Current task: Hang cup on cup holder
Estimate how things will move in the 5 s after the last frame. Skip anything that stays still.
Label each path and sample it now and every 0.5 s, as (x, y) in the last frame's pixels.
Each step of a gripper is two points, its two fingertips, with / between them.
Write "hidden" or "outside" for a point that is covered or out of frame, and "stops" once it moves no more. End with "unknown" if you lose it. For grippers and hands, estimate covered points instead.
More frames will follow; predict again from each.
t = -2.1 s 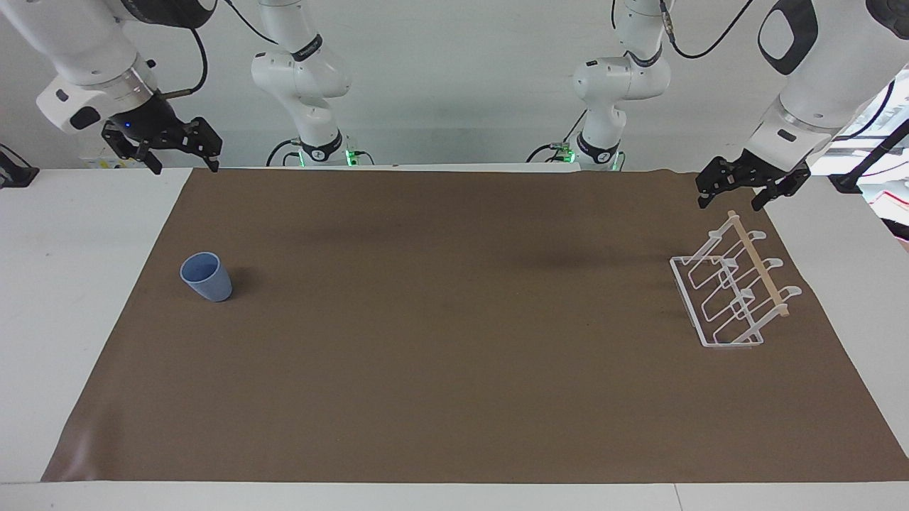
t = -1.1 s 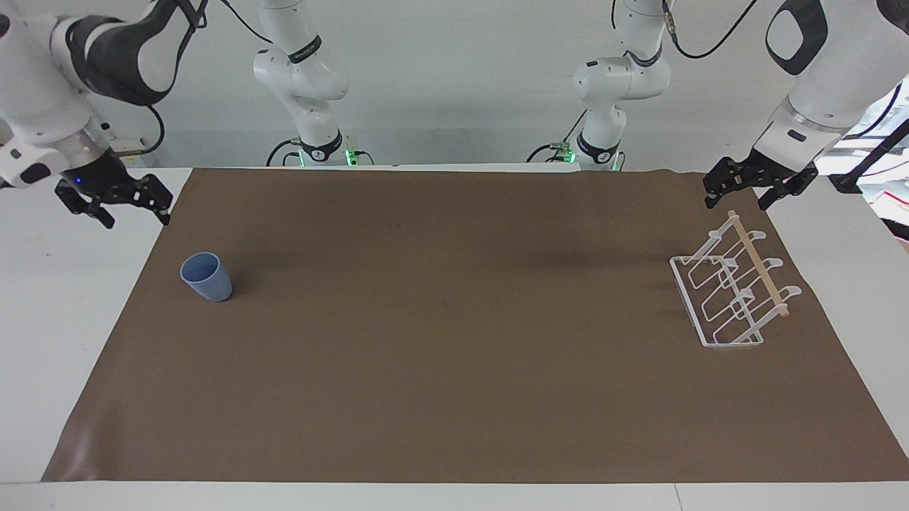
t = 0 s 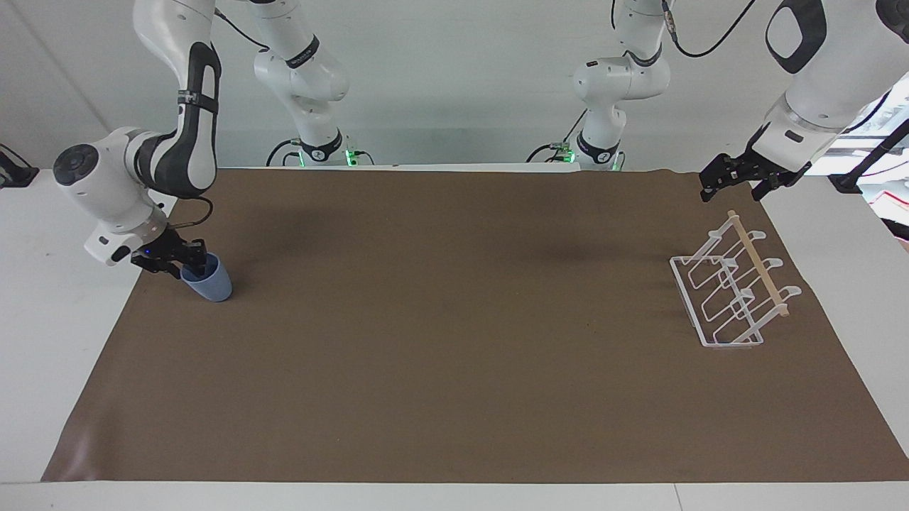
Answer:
blue cup: (207, 277) (219, 262) (288, 224) (378, 204) (463, 199) (486, 197) (487, 198) (487, 199) (487, 199) (510, 206) (593, 225)
robot's left gripper: (708, 196)/(756, 194) (702, 192)/(747, 186) (678, 204)/(710, 184) (624, 206)/(637, 175) (554, 195)/(555, 163) (514, 192)/(511, 154) (500, 202)/(497, 165) (490, 228)/(488, 191) (486, 228)/(487, 201) (498, 229)/(498, 201) (604, 247)/(601, 218)
robot's right gripper: (180, 276)/(203, 272) (193, 272)/(195, 271) (271, 226)/(273, 225) (378, 206)/(379, 205) (459, 209)/(460, 207) (475, 206)/(476, 205) (474, 208)/(475, 207) (474, 208)/(475, 207) (473, 208)/(475, 207) (454, 220)/(467, 207) (291, 246)/(322, 229)

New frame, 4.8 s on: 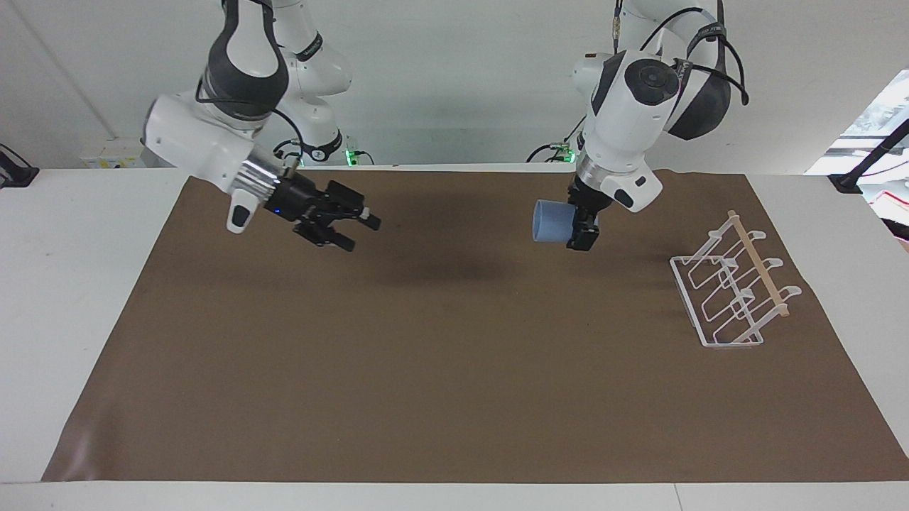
blue cup: (564, 223) (656, 230) (722, 241) (751, 261) (748, 269) (751, 273) (748, 282) (740, 297) (733, 302) stops
robot's left gripper: (571, 246)/(568, 218) (674, 249)/(670, 220) (756, 258)/(753, 225) (786, 278)/(780, 244) (784, 285)/(776, 252) (789, 287)/(780, 255) (789, 296)/(780, 264) (784, 305)/(776, 272) (786, 309)/(772, 268) (784, 309)/(770, 267) (800, 289)/(800, 245)
robot's right gripper: (355, 246)/(379, 226) (183, 223)/(228, 215) (139, 163)/(193, 163) (159, 159)/(214, 160) stops

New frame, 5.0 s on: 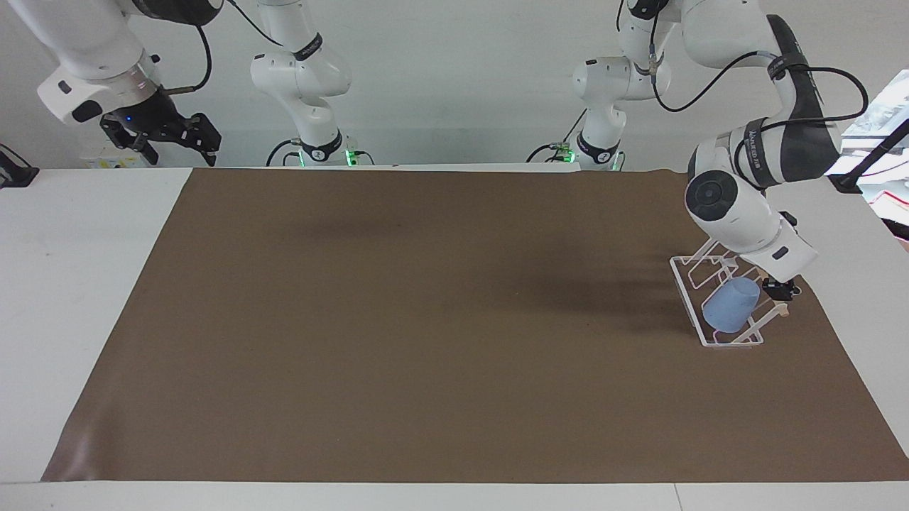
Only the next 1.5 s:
robot's left gripper: (797, 288)/(800, 244) (761, 268)/(782, 229) (720, 219)/(757, 195) (716, 200)/(760, 196)

